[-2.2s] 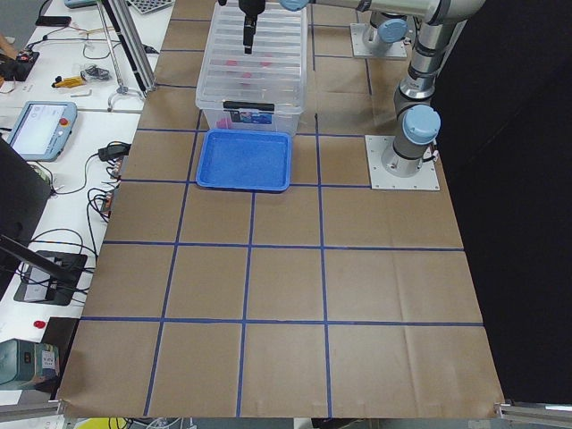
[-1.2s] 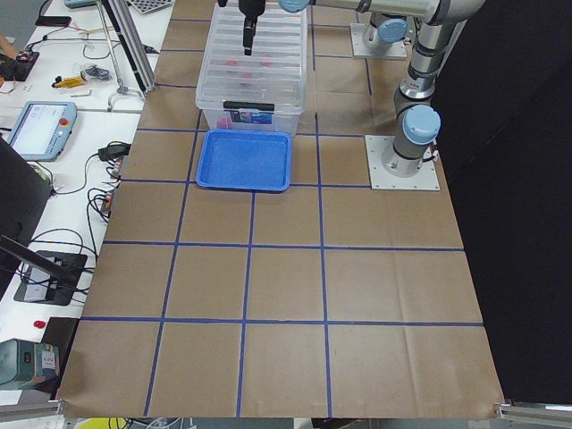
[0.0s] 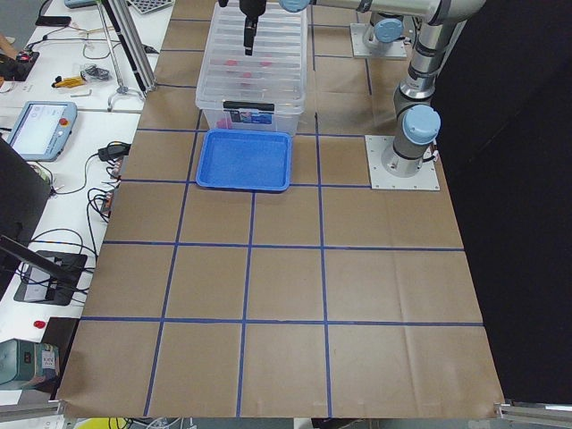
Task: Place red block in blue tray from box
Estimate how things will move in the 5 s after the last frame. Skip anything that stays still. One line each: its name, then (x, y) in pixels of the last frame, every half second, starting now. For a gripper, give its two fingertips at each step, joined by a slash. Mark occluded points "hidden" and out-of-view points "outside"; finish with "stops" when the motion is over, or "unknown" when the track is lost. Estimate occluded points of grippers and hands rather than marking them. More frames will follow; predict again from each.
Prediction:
clear plastic box lid: (255, 51) (255, 49) (256, 47) (256, 46) (256, 42) (257, 37) (258, 33) (258, 27) (259, 22) stops
robot's left gripper: (249, 55)/(252, 37) (249, 55)/(252, 37) (249, 55)/(252, 37) (249, 55)/(252, 37) (249, 55)/(252, 37) (249, 55)/(252, 37) (249, 55)/(252, 37) (249, 55)/(252, 37) (249, 55)/(253, 37) (248, 58)/(258, 41) (249, 61)/(271, 52)
robot's right gripper: outside outside (271, 5)/outside (272, 8)/outside (273, 6)/outside (274, 1)/outside outside outside outside outside outside

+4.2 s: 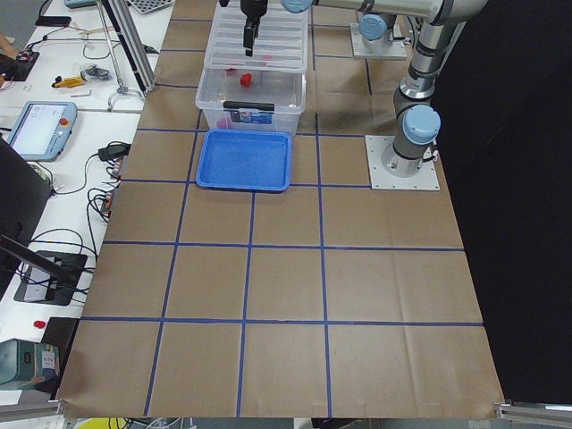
robot's left gripper: (249, 56)/(254, 39) (248, 59)/(264, 45) (248, 63)/(273, 57) (246, 67)/(271, 66) (244, 83)/(267, 81) (246, 96)/(268, 95) (248, 102)/(270, 102) (250, 109)/(271, 109) (252, 113)/(272, 113) (253, 113)/(270, 113) (256, 113)/(266, 113)

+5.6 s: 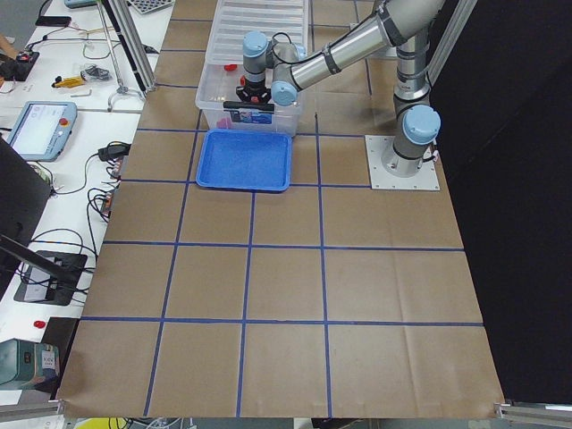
red block: (255, 100) (255, 83) (245, 94) (246, 115) (247, 137) (247, 159) stops
robot's left gripper: (251, 106)/(260, 107) (251, 86)/(260, 86) (242, 99)/(252, 98) (236, 132)/(246, 131) (238, 151)/(247, 151) (244, 160)/(253, 160) (240, 160)/(257, 160) (237, 142)/(261, 141) (237, 104)/(263, 100) (242, 84)/(270, 80) (246, 70)/(271, 61)

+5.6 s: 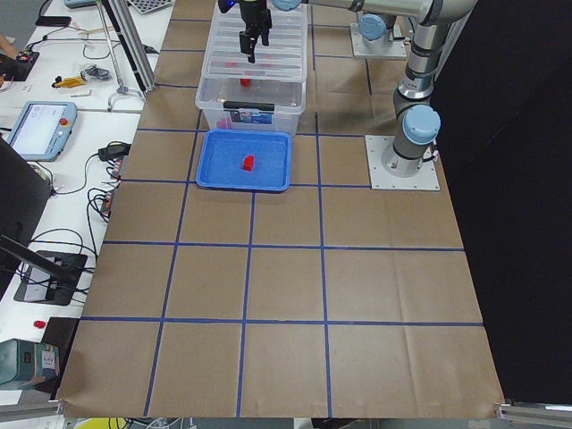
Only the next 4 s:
clear plastic box lid: (258, 28) (258, 32) (257, 36) (256, 40) (256, 44) (256, 47) stops
robot's left gripper: (252, 63)/(265, 46) (250, 55)/(254, 38) (256, 56)/(259, 38) stops
robot's right gripper: outside outside outside outside (272, 1)/outside outside outside outside outside

